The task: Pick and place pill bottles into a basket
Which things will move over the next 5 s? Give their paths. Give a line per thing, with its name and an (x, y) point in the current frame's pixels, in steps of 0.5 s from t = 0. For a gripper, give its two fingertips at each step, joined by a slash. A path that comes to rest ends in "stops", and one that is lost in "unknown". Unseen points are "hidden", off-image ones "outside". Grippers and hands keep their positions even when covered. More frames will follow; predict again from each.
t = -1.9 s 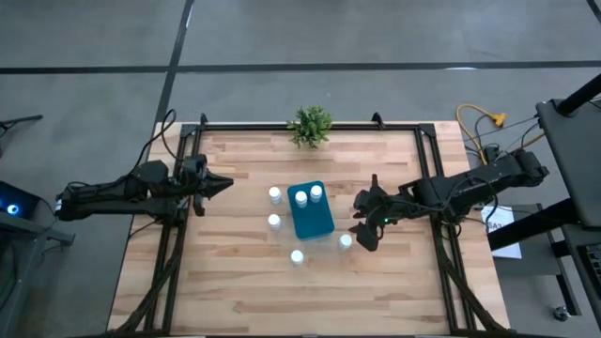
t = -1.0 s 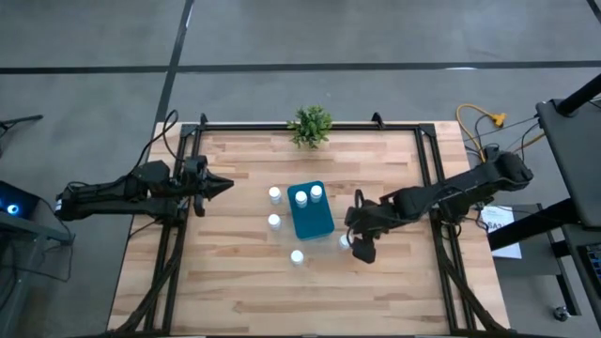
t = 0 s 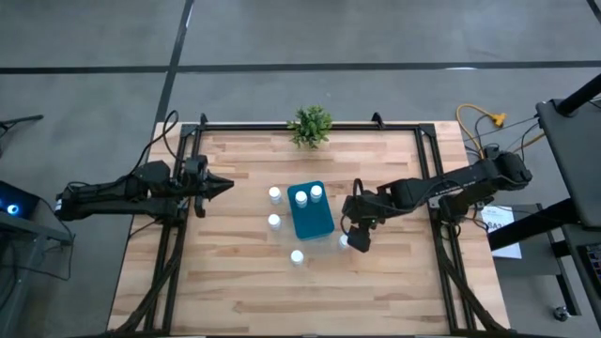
robot's right gripper: (348, 236)/(352, 225) (346, 235)/(350, 223) (347, 238)/(350, 227) (345, 239)/(348, 229) (346, 241)/(349, 230) (342, 236)/(345, 225) (341, 238)/(347, 224) (345, 250)/(349, 234) (349, 248)/(353, 232) (347, 246)/(352, 231) (344, 246)/(347, 230)

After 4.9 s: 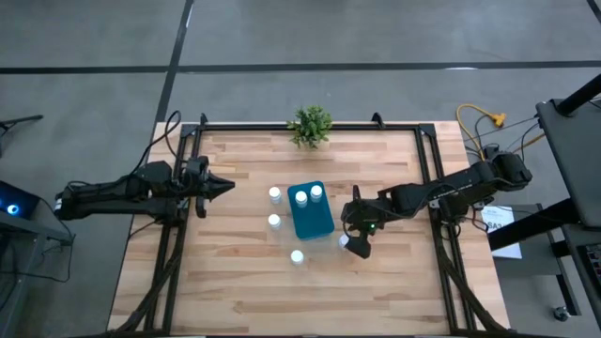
robot's right gripper: (345, 247)/(348, 232) (345, 240)/(347, 223) (350, 230)/(351, 212) (345, 235)/(342, 218) (349, 238)/(347, 222) (346, 241)/(345, 226) (347, 244)/(346, 230) (346, 247)/(345, 234) stops

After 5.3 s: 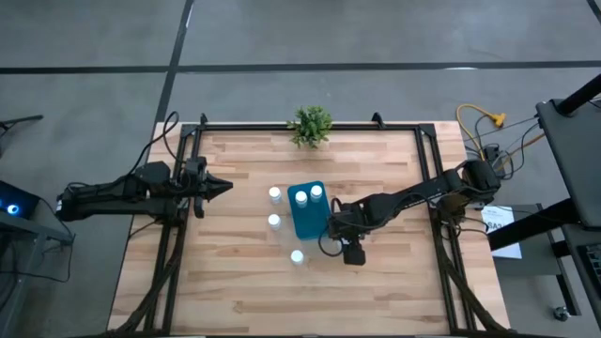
white pill bottle: (345, 242) (344, 242) (344, 242) hidden hidden (322, 204) (320, 204) (316, 204) (315, 208) stops
robot's right gripper: (343, 250)/(343, 237) (342, 248)/(342, 240) (343, 248)/(343, 240) (344, 241)/(344, 232) (335, 221)/(334, 211) (329, 208)/(329, 199) (324, 204)/(324, 195) (319, 204)/(319, 195) (317, 208)/(317, 200) stops

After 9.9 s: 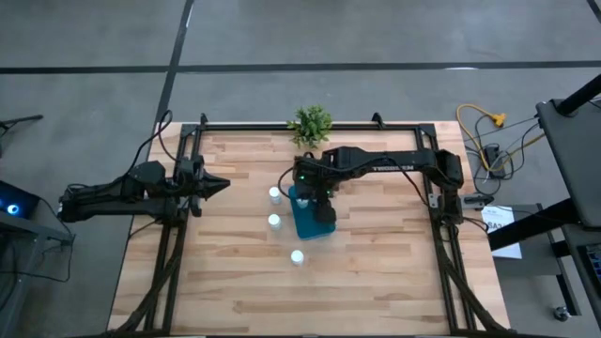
robot's left gripper: (230, 182)/(230, 183) (229, 182)/(229, 182) (229, 182)/(229, 183) (232, 182)/(232, 183) (233, 181)/(233, 182) (245, 192)/(245, 192) (252, 196)/(252, 197) (258, 215)/(258, 215) (261, 225)/(261, 225) (258, 212)/(258, 215) (260, 195)/(260, 205)
robot's right gripper: (312, 209)/(311, 201) (325, 205)/(325, 204) (345, 199)/(345, 199) (351, 199)/(351, 199) (354, 199)/(354, 199) (365, 196)/(365, 196) (367, 196)/(367, 196) (369, 195)/(369, 195) stops

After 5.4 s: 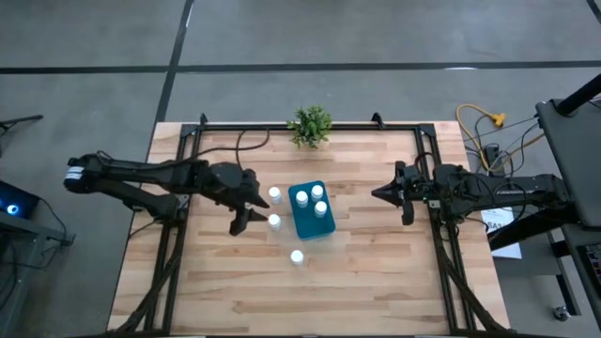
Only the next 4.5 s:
robot's left gripper: (269, 206)/(267, 217) (283, 221)/(280, 231) (286, 215)/(283, 229) (289, 215)/(284, 234) (289, 225)/(281, 244) (284, 213)/(280, 234) (284, 219)/(279, 240) (292, 233)/(285, 254) (294, 235)/(287, 256) (287, 229)/(281, 250)

